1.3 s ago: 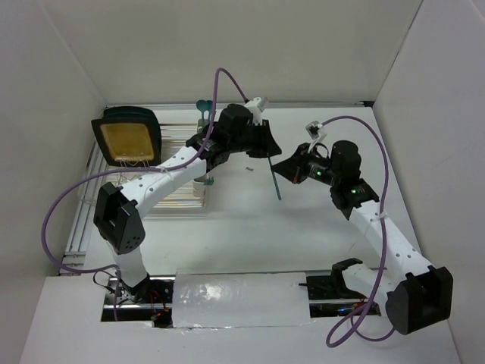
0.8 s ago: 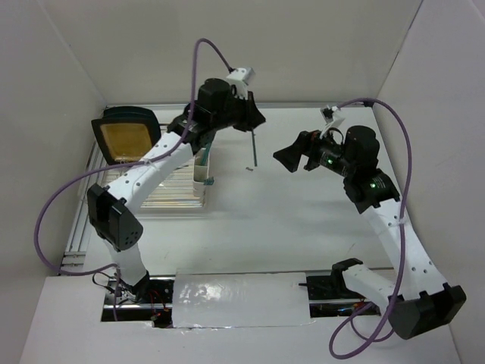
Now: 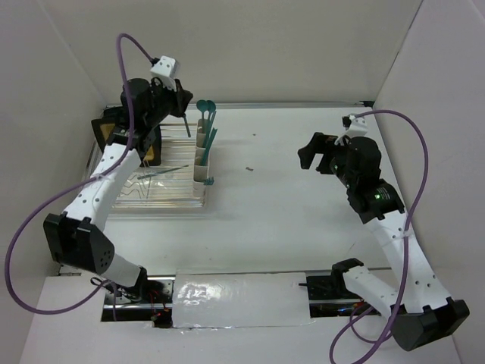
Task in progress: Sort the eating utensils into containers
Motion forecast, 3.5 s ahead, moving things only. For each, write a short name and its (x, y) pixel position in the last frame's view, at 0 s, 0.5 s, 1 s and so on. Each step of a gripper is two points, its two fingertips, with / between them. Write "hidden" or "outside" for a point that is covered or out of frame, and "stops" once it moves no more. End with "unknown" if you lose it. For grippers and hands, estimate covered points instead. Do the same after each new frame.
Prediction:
teal plastic spoon: (184, 115) (191, 114) (200, 121) (206, 121) stops
robot's left gripper: (190, 93)/(191, 93) (198, 92)/(199, 92) (205, 103)/(207, 104) (195, 95)/(217, 106) (149, 109)/(174, 110) (158, 145)/(176, 144) (162, 155)/(179, 154) (160, 154)/(178, 153)
robot's right gripper: (300, 151)/(326, 153) (298, 156)/(324, 160) (300, 155)/(326, 160) (299, 153)/(324, 159) (296, 156)/(321, 160) (297, 160)/(322, 164) stops

